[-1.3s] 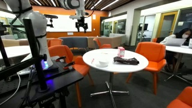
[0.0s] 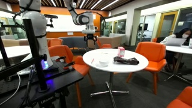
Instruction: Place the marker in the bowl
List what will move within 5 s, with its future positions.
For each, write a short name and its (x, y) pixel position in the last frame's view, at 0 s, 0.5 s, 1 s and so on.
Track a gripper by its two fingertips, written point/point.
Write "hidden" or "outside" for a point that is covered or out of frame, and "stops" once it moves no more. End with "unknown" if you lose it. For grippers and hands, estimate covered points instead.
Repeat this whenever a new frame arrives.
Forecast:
red and white marker: (93, 61) (93, 61) (93, 61) (93, 60) (94, 56) (98, 52) (102, 52) (102, 55) (103, 57) (104, 57) (104, 60)
gripper: (94, 44)/(87, 44) (97, 55)/(91, 55) (97, 58)/(91, 58) (95, 60)/(92, 60) (95, 57)/(93, 57) (100, 50)/(99, 50) (104, 50)/(102, 50) (103, 54)/(102, 53) (105, 55)/(103, 55) (106, 55)/(104, 54) (106, 55)/(103, 54)

